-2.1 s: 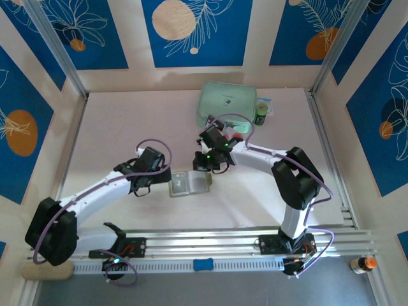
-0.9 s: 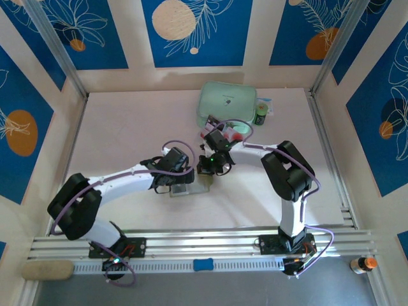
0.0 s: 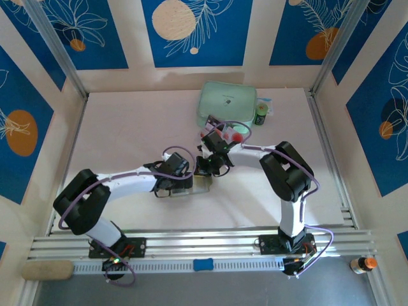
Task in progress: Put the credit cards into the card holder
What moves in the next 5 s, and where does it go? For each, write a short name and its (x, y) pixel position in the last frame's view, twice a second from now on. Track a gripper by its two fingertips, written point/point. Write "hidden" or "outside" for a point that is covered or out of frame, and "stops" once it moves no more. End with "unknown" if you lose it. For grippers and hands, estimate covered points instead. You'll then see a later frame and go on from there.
robot's left gripper: (165, 181)/(187, 181) (164, 181)/(186, 181) (163, 180)/(185, 180) (155, 176)/(177, 174) (146, 177)/(170, 174) (148, 175)/(171, 172) (149, 179)/(172, 176) stops
robot's right gripper: (196, 174)/(196, 174) (194, 174)/(199, 175) (191, 173)/(195, 175) (181, 174)/(187, 176) (171, 179)/(177, 181) (172, 168)/(178, 170) (195, 136)/(201, 137) (226, 132)/(231, 131) (210, 134)/(214, 132) stops

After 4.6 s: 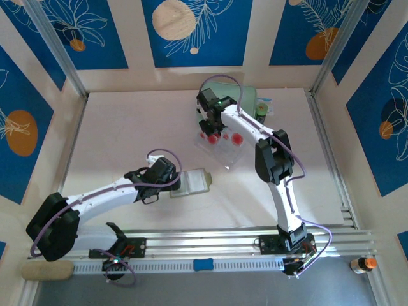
white credit card with red circles: (209, 136) (209, 136) (209, 136) (208, 135) (207, 134) (205, 140) (199, 168) (196, 171) (192, 174) (189, 176) (189, 178)
robot's left gripper: (151, 181)/(174, 179) (151, 181)/(174, 179) (151, 181)/(173, 179) (151, 181)/(174, 178) (151, 180)/(173, 178) (151, 180)/(173, 179) (150, 183)/(173, 182) (149, 185)/(172, 184) stops
robot's right gripper: (210, 132)/(213, 130) (210, 132)/(212, 131) (209, 133)/(211, 132) (209, 133)/(209, 133) (207, 126)/(207, 126) (208, 134)/(208, 134) (202, 166)/(202, 166) (196, 172)/(196, 172) stops

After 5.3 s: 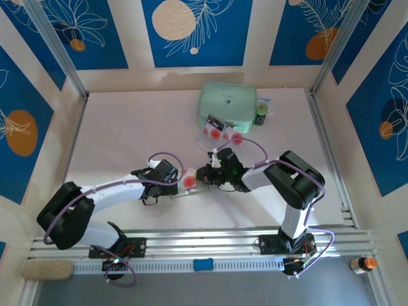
white credit card with red circles: (189, 179) (190, 181) (189, 182) (188, 182) (187, 182) (184, 183) (182, 183) (182, 183) (180, 184) stops
robot's left gripper: (148, 187)/(170, 186) (148, 187)/(170, 186) (148, 187)/(170, 186) (148, 187)/(170, 186) (148, 187)/(170, 186) (148, 187)/(170, 186) (146, 186)/(168, 184) (138, 191)/(160, 187) stops
robot's right gripper: (195, 176)/(195, 176) (197, 179)/(197, 179) (195, 180)/(195, 180) (195, 181)/(195, 181) (196, 180)/(196, 180) (191, 180)/(191, 180) (189, 178)/(193, 178) (188, 177)/(189, 177) (186, 181)/(187, 180) (181, 183)/(181, 183) (186, 178)/(186, 178)

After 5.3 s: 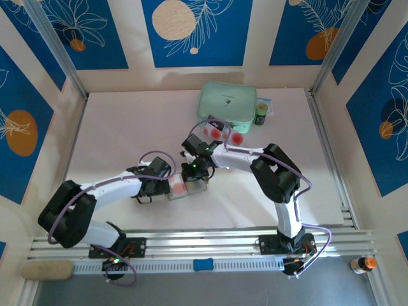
olive green card holder: (187, 184) (187, 185) (187, 185) (186, 185) (186, 185) (188, 185) (196, 186) stops
robot's left gripper: (139, 191)/(161, 187) (139, 191)/(161, 187) (138, 191)/(161, 187) (139, 180)/(162, 175) (149, 180)/(171, 175) (156, 180)/(176, 175) (162, 181)/(183, 176) (167, 178)/(187, 172) (168, 178)/(188, 172) (174, 181)/(193, 176) (174, 182)/(194, 177)
robot's right gripper: (186, 180)/(186, 180) (183, 184)/(183, 184) (180, 185)/(180, 185) (194, 171)/(201, 170) (203, 173)/(209, 172) (213, 179)/(213, 179) (222, 183)/(227, 182) (213, 186)/(213, 186) (210, 188)/(210, 188) stops

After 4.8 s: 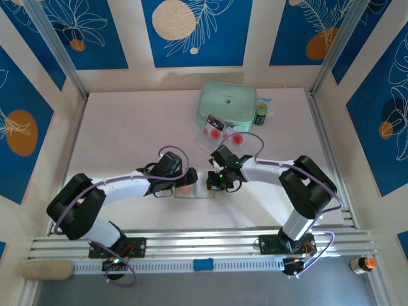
white credit card with red circles: (185, 185) (185, 185) (191, 184) (192, 184) (192, 184) (194, 183) hidden hidden hidden hidden hidden
robot's left gripper: (174, 182)/(194, 177) (175, 182)/(195, 178) (182, 177)/(201, 173) (189, 174)/(205, 169) (190, 173)/(206, 167) (191, 173)/(206, 167) (202, 176)/(218, 171) (203, 181)/(219, 177) (196, 175)/(213, 170) (168, 169)/(186, 161) (166, 177)/(186, 173)
robot's right gripper: (210, 187)/(210, 187) (210, 187)/(210, 187) (210, 187)/(210, 187) (211, 187)/(211, 187) (214, 178)/(223, 179) (219, 183)/(219, 183) (220, 173)/(226, 174) (233, 167)/(239, 169) (218, 171)/(223, 172) (192, 180)/(194, 180) (204, 185)/(204, 185)

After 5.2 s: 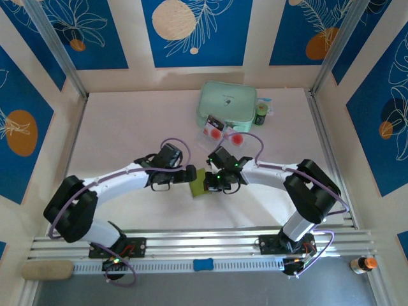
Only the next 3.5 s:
robot's left gripper: (171, 178)/(192, 175) (176, 181)/(197, 181) stops
robot's right gripper: (206, 188)/(206, 188) (206, 189)/(206, 189) (213, 177)/(213, 177) (212, 176)/(217, 176) (211, 177)/(214, 177) (212, 177)/(212, 177) (208, 179)/(208, 179) (206, 180)/(206, 180)

